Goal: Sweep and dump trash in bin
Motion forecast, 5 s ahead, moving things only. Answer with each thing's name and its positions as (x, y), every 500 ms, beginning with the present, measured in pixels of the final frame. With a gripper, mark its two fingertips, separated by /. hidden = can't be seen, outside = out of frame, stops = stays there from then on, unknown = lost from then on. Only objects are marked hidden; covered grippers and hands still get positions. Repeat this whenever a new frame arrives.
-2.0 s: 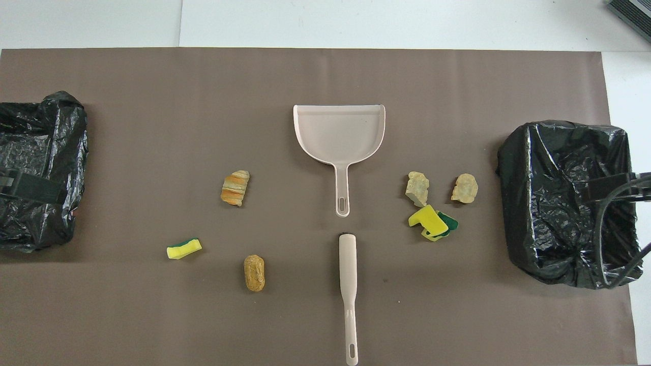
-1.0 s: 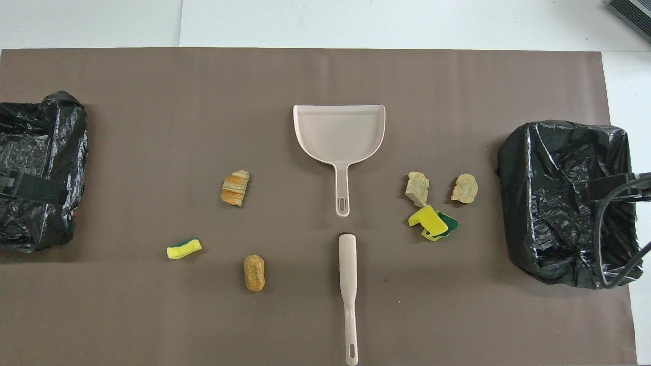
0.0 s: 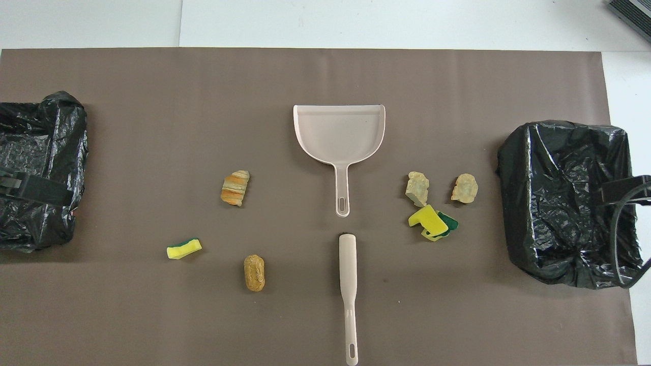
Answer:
beige dustpan: (340, 142) (340, 142) (340, 142) (340, 142) (340, 142) (340, 142) (340, 142) (340, 142) (340, 142) (341, 142) (352, 135)
beige hand brush: (349, 298) (349, 298) (349, 298) (349, 298) (349, 298) (349, 298) (349, 298) (327, 305) (299, 315) (268, 314) (255, 318)
robot's left gripper: (74, 204)/(14, 192) (134, 262)/(78, 245) (250, 298)/(198, 287) (319, 322)/(271, 315) (367, 324)/(326, 321) (370, 329)/(331, 325) (360, 329)/(340, 327) (341, 336)/(330, 336) (279, 354)/(266, 355) (278, 358)/(266, 358) (256, 356)/(244, 355)
robot's right gripper: outside/(601, 199) outside/(599, 199) outside/(599, 199) (560, 183)/(505, 180) (447, 179)/(402, 173) (388, 186)/(347, 182) (360, 185)/(322, 183) (362, 192)/(325, 191) (358, 192)/(328, 191) (349, 193)/(337, 192) (364, 184)/(351, 184)

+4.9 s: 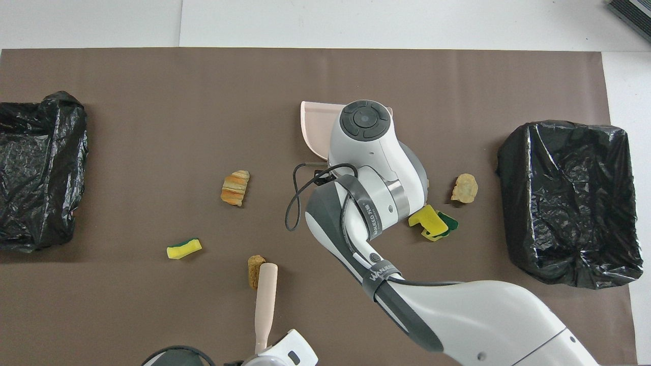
beige dustpan: (345, 140) (381, 116) (362, 165) (356, 198) (336, 207) (326, 212) (311, 223) (306, 229) stops
beige hand brush: (263, 327) (221, 284) (201, 233) (202, 187) (231, 186) (218, 224) (190, 259) (146, 294) (151, 293) (192, 273) (218, 265)
striped bread piece: (235, 188) (235, 188) (235, 180) (235, 180) hidden hidden (229, 231) (230, 231) (234, 229) (248, 228) (259, 229)
small yellow-green sponge piece: (184, 248) (182, 248) hidden (170, 247) (170, 247) hidden hidden (170, 248) (175, 243) (208, 223) (234, 215)
golden-brown oval nugget: (256, 272) (211, 247) (203, 232) (198, 231) (199, 231) hidden (194, 234) (194, 234) (198, 231) (221, 211) (239, 197)
robot's left gripper: (262, 364)/(250, 364) (222, 311)/(210, 310) (204, 259)/(192, 259) (227, 194)/(216, 198) (251, 207)/(242, 212) (243, 243)/(233, 248) (206, 283)/(194, 290) (157, 321)/(144, 328) (166, 323)/(153, 329) (211, 294)/(200, 296) (268, 299)/(257, 298)
robot's right gripper: (356, 188)/(343, 187) (418, 171)/(404, 174) (422, 201)/(412, 212) (415, 229)/(409, 242) (405, 224)/(400, 237) (390, 226)/(386, 239) (376, 231)/(374, 244) (372, 234)/(369, 247) stops

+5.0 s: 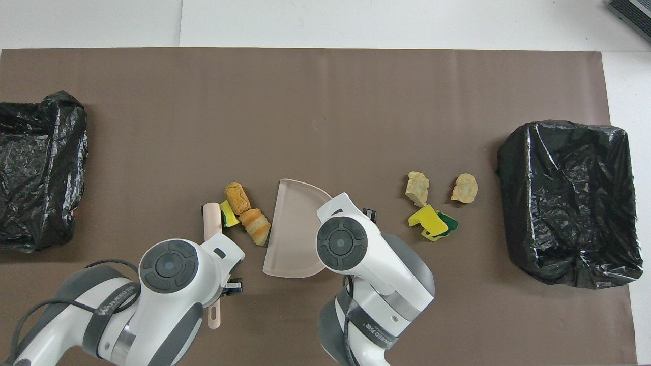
beige dustpan: (304, 231) (304, 231) (304, 231) (304, 231) (306, 228) (308, 227) (308, 227) (308, 227) (308, 227) (308, 226) (350, 196)
beige hand brush: (214, 264) (284, 276) (262, 263) (225, 211) (231, 177) (237, 163) (250, 205) (263, 232) (246, 237) (238, 241) (234, 265)
striped bread piece: (255, 227) (310, 256) (310, 253) (309, 253) (308, 251) (307, 250) (306, 250) (305, 251) (305, 251) (304, 250) (345, 223)
small yellow-green sponge piece: (228, 213) (313, 231) (289, 227) (283, 225) (287, 220) (290, 216) (294, 222) (300, 232) (299, 232) (298, 231) (336, 203)
golden-brown oval nugget: (237, 198) (262, 181) (263, 180) (273, 169) (272, 169) (271, 172) (291, 191) (314, 210) (305, 206) (304, 204) (342, 172)
robot's left gripper: (265, 298)/(254, 296) (281, 311)/(270, 308) (253, 280)/(242, 279) (219, 238)/(208, 235) (218, 185)/(208, 180) (224, 190)/(216, 184) (235, 232)/(227, 225) (250, 261)/(241, 254) (235, 268)/(225, 261) (227, 280)/(215, 277) (239, 298)/(227, 298)
robot's right gripper: (371, 235)/(369, 248) (371, 235)/(369, 248) (371, 235)/(369, 248) (371, 235)/(369, 248) (373, 238)/(370, 251) (373, 250)/(366, 262) (372, 251)/(366, 263) (372, 251)/(366, 263) (372, 251)/(366, 263) (379, 240)/(373, 252) (428, 220)/(422, 234)

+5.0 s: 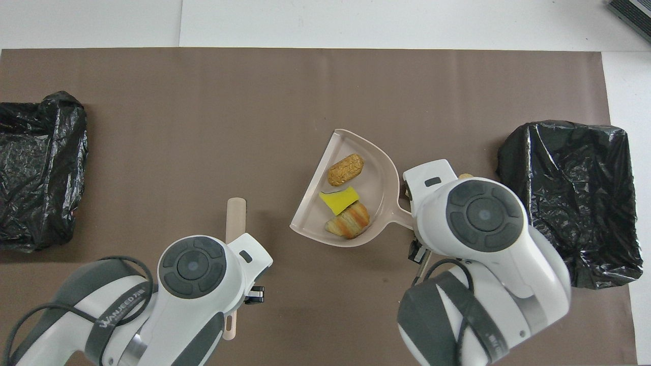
beige dustpan: (354, 193) (481, 178) (579, 177) (630, 187) (650, 197) (648, 202) (644, 202) (644, 203) (646, 204) (648, 195) (630, 184)
beige hand brush: (234, 267) (283, 310) (304, 332) stops
striped bread piece: (348, 221) (469, 209) (569, 208) (626, 216) (649, 227) (649, 231) (644, 226) (644, 225) (638, 226) (555, 220) (548, 212)
small yellow-green sponge piece: (339, 200) (462, 185) (560, 184) (617, 194) (643, 205) (644, 209) (633, 204) (632, 204) (630, 204) (589, 185) hidden
golden-brown oval nugget: (345, 170) (470, 154) (569, 153) (624, 164) (646, 176) (643, 180) (630, 175) (604, 170) (557, 176) stops
robot's left gripper: (242, 301)/(230, 301) (298, 345)/(286, 346) outside outside (315, 359)/(297, 360) (307, 282)/(262, 282) (201, 221)/(145, 216) (81, 205)/(13, 200) (45, 194)/outside (40, 197)/outside (33, 199)/outside
robot's right gripper: (434, 219)/(427, 233) (566, 198)/(561, 213) outside outside outside outside outside outside outside outside outside

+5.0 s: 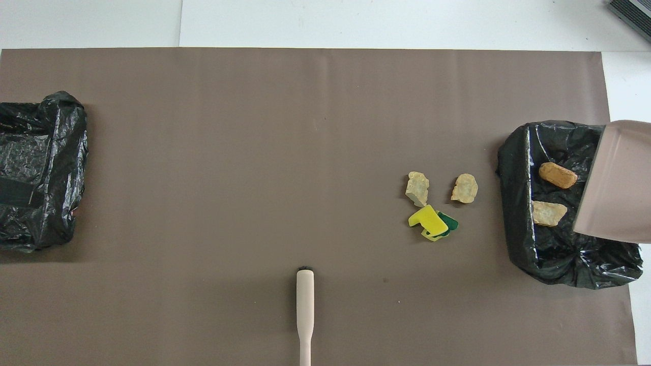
beige dustpan: (636, 186) (551, 157) (459, 138) (364, 146) (320, 160) (307, 159) stops
robot's left gripper: (34, 199)/outside (33, 199)/outside (33, 201)/outside (32, 202)/outside (32, 203)/outside (34, 205)/outside (34, 207)/outside (31, 211)/outside (44, 210)/outside (160, 182)/(105, 175) (253, 175)/(208, 173)
robot's right gripper: outside (638, 194)/(624, 206) (502, 208)/(485, 212) (383, 209)/(369, 211) (333, 220)/(319, 221) (317, 212)/(304, 212) (314, 209)/(299, 209) (330, 207)/(291, 206) (349, 247)/(303, 246) (324, 341)/(279, 339) outside

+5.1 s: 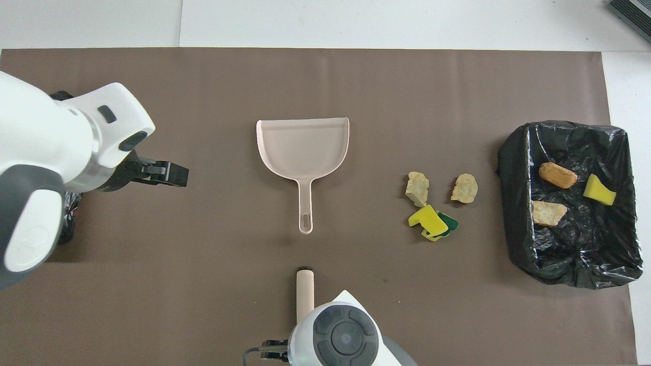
beige dustpan: (303, 157) (303, 157) (303, 157) (304, 156) (304, 152) (297, 152) (293, 166) (311, 191) (326, 210) (329, 216) (330, 220)
beige hand brush: (305, 331) (305, 331) (305, 331) (305, 331) (304, 331) (307, 331) (337, 312) (425, 256) (469, 249) (472, 254) (439, 255)
large yellow-green sponge scrap: (432, 223) (432, 223) (432, 223) (432, 223) (432, 223) (432, 223) (432, 223) (432, 223) (432, 223) (432, 223) (403, 220)
robot's left gripper: (274, 175)/(231, 174) (322, 192)/(284, 191) (321, 193)/(285, 192) (310, 194)/(297, 194) (296, 191)/(284, 188) (267, 195)/(257, 186) (265, 201)/(259, 189) (271, 206)/(268, 194) (287, 223)/(285, 210) (287, 227)/(285, 214) (288, 231)/(286, 218)
robot's right gripper: outside outside outside outside outside outside (368, 351)/(356, 351) (432, 299)/(419, 298) (485, 291)/(473, 291) (494, 296)/(482, 298) (455, 296)/(444, 297)

